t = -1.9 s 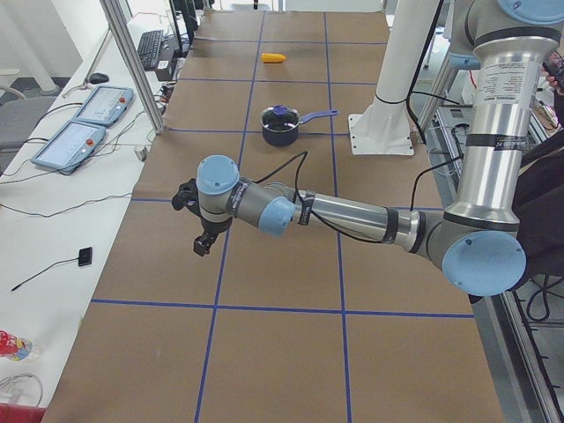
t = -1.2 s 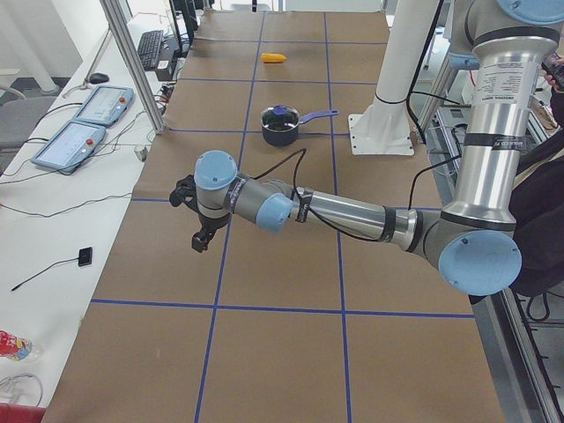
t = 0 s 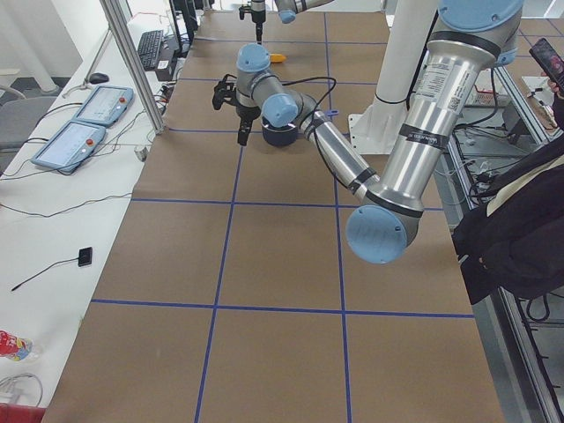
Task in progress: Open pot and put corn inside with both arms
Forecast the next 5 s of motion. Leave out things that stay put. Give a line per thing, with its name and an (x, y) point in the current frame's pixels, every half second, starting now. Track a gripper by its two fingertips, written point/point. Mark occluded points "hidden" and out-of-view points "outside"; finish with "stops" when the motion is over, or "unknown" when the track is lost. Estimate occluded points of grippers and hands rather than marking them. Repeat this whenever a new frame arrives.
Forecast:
robot's left gripper: (243, 145)/(249, 124) (266, 122)/(269, 103) (270, 115)/(272, 97) (270, 111)/(272, 94) (270, 108)/(271, 92) (269, 110)/(269, 95) (267, 111)/(268, 97) (266, 113)/(266, 99) (266, 114)/(267, 100) (272, 117)/(273, 103) (275, 119)/(277, 106)
robot's right gripper: (259, 48)/(260, 40) (260, 52)/(261, 44) (265, 57)/(266, 50) (269, 61)/(269, 53) (270, 62)/(270, 54) (270, 62)/(271, 54) (270, 62)/(271, 55) (270, 63)/(271, 57) (270, 62)/(270, 59) stops

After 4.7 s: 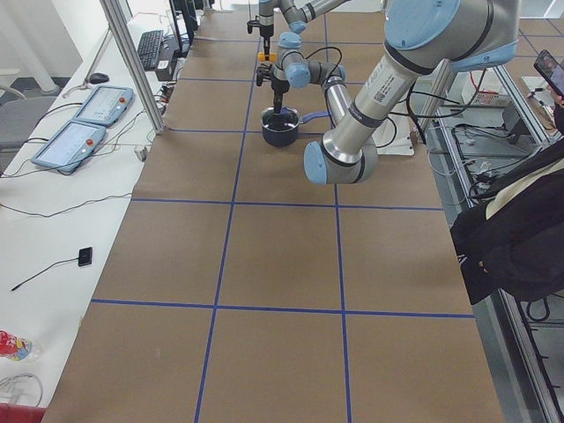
glass lid with blue knob: (280, 116) (280, 115) (280, 113) (279, 113) (273, 131) (267, 152) (262, 185) (260, 204) (258, 223) (257, 240) (257, 241)
yellow corn cob: (270, 57) (268, 56) (267, 56) (265, 55) (264, 61) (264, 69) (274, 86) (281, 92) (288, 99) (293, 105) (289, 109)
robot's left gripper: (274, 118)/(275, 105) (275, 119)/(277, 108) (276, 118)/(277, 109) (274, 113)/(276, 105) (268, 125)/(272, 116) (261, 150)/(267, 141) (255, 184)/(262, 175) (247, 215)/(256, 205) (247, 234)/(256, 223) (247, 239)/(257, 228) (247, 239)/(257, 228)
robot's right gripper: (267, 61)/(267, 58) (265, 59)/(266, 56) (264, 59)/(265, 55) (261, 58)/(261, 55) (256, 59)/(257, 55) (261, 74)/(264, 71) (269, 90)/(272, 86) (279, 98)/(282, 95) (286, 107)/(289, 103) (286, 112)/(289, 108) (283, 115)/(286, 110)

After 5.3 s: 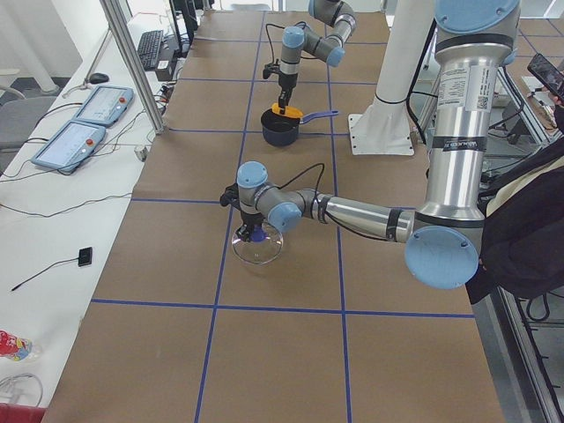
yellow corn cob: (287, 111) (283, 121) (281, 126) stops
robot's left gripper: (248, 240)/(258, 229) (249, 243)/(259, 232) (250, 245)/(259, 234) (250, 248)/(259, 237) (249, 249)/(258, 237) (247, 245)/(259, 232) (237, 239)/(252, 220) (221, 253)/(239, 232) (213, 265)/(233, 242) (213, 272)/(233, 248) (215, 284)/(235, 259)
robot's right gripper: (281, 115)/(284, 111) (277, 116)/(280, 111) (272, 113)/(277, 104) (270, 112)/(276, 103) (270, 112)/(276, 102) (267, 109)/(273, 100) (247, 81)/(252, 73) (235, 47)/(237, 39) (241, 20)/(242, 14) (256, 13)/(256, 6) (265, 13)/(266, 6)

